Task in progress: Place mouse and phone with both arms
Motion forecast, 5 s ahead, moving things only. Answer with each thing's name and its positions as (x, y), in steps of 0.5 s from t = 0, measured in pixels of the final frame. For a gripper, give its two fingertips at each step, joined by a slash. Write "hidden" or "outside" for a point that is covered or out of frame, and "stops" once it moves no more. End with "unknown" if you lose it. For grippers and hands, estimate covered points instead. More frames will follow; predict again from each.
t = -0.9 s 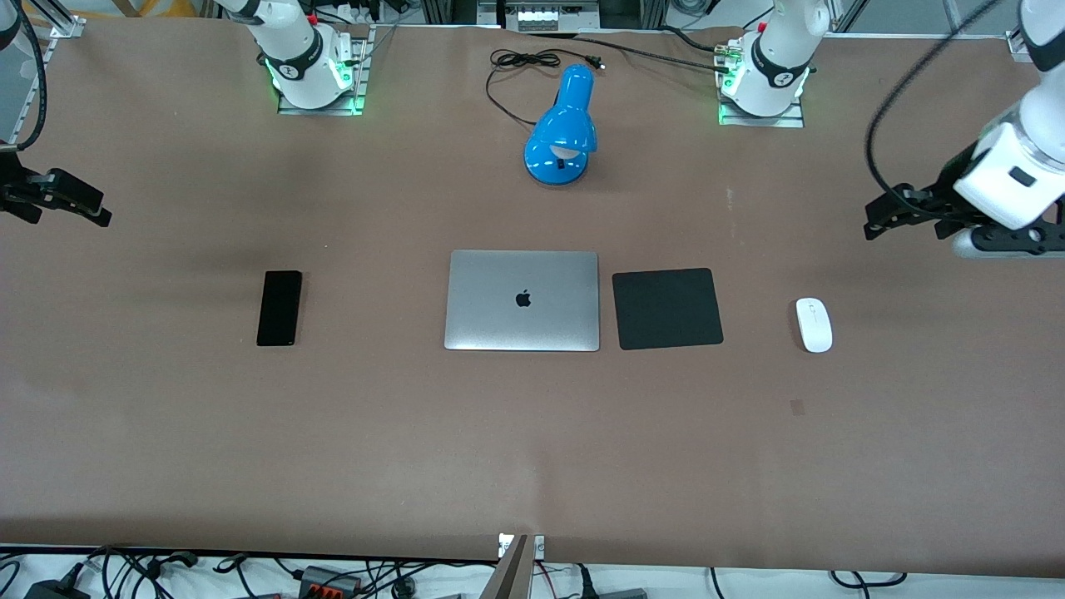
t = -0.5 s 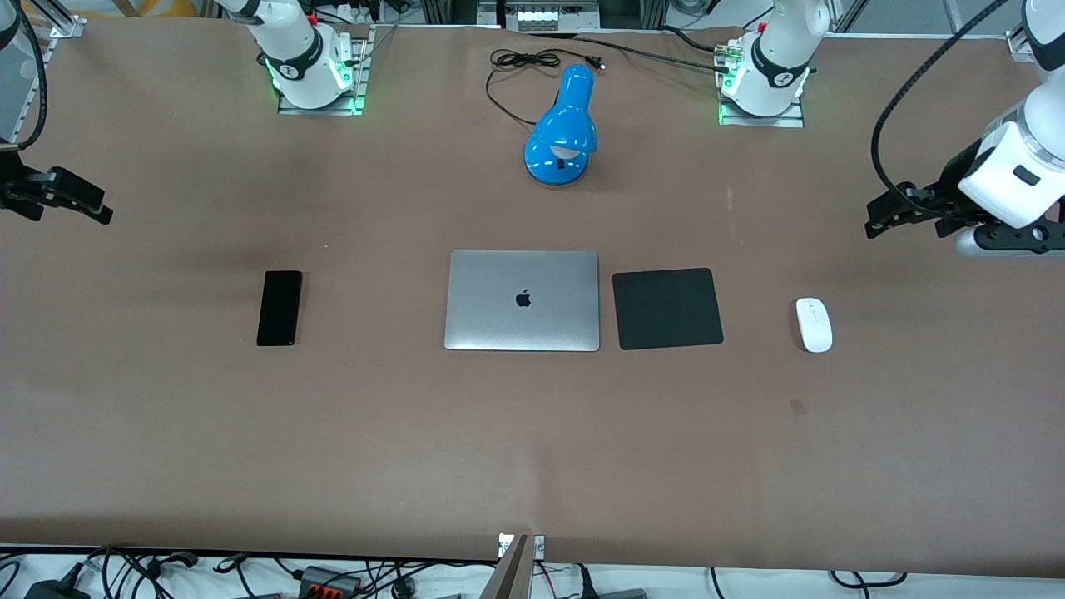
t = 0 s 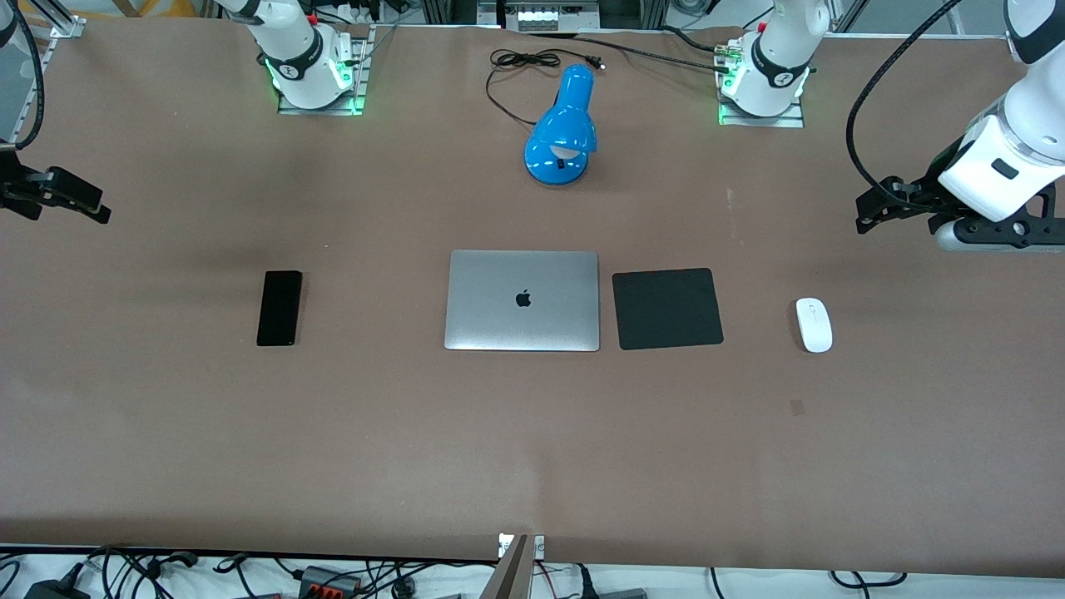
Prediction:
black phone: (280, 308) (280, 308) (280, 308) (280, 308) (280, 308) (322, 311) (364, 314) (390, 316) stops
white computer mouse: (814, 324) (814, 324) (814, 324) (814, 324) (814, 324) (814, 324) (814, 324) (813, 321) (812, 314) (754, 304) (691, 299)
robot's left gripper: (861, 227)/(927, 228) (867, 220)/(936, 220) (871, 229)/(938, 227) (845, 271)/(901, 267) (810, 321)/(857, 317) (788, 329)/(830, 327) (791, 331)/(833, 329) (793, 330)/(820, 329) (804, 328)/(832, 327) (728, 303)/(758, 305) (672, 310)/(700, 308)
robot's right gripper: (42, 215)/(105, 218) (74, 230)/(133, 232) (167, 286)/(218, 286) (220, 302)/(263, 304) (256, 303)/(297, 304) (262, 305)/(297, 306) (326, 318)/(361, 320) (377, 313)/(412, 314) (330, 339)/(375, 348) (160, 302)/(205, 323) (47, 247)/(102, 264)

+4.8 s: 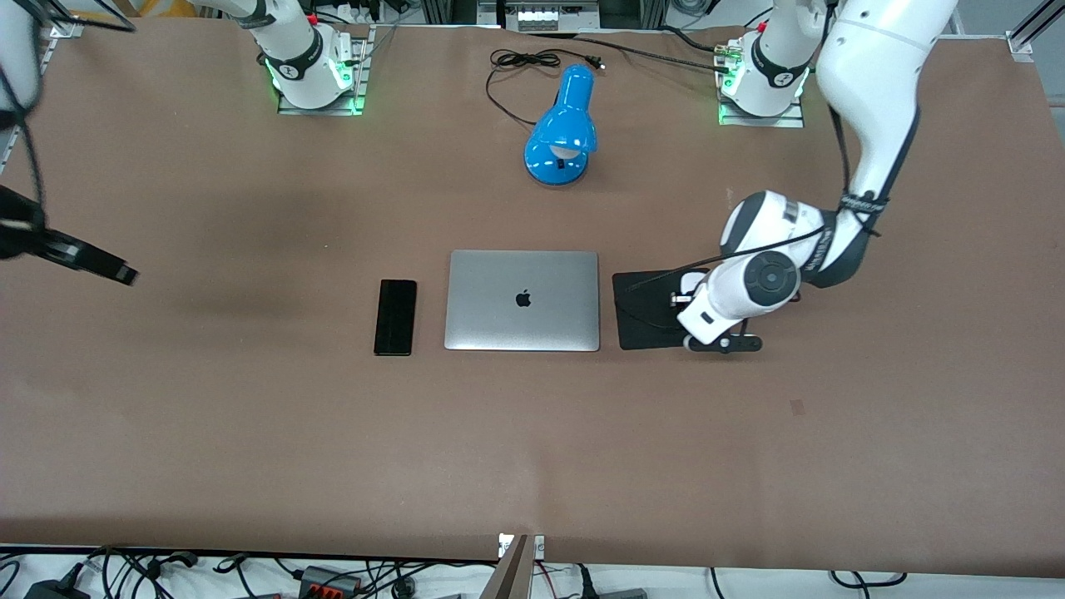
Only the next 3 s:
robot's left gripper: (680, 304)/(708, 304) (662, 310)/(689, 308) (656, 310)/(694, 305) (670, 305)/(716, 299) (746, 275)/(806, 275) (863, 247)/(931, 246) (888, 220)/(952, 220)
robot's right gripper: (81, 260)/(132, 278) (4, 240)/(64, 250) (44, 239)/(100, 255) (54, 240)/(115, 253) (65, 240)/(125, 252) (53, 237)/(110, 252) (48, 235)/(105, 250)

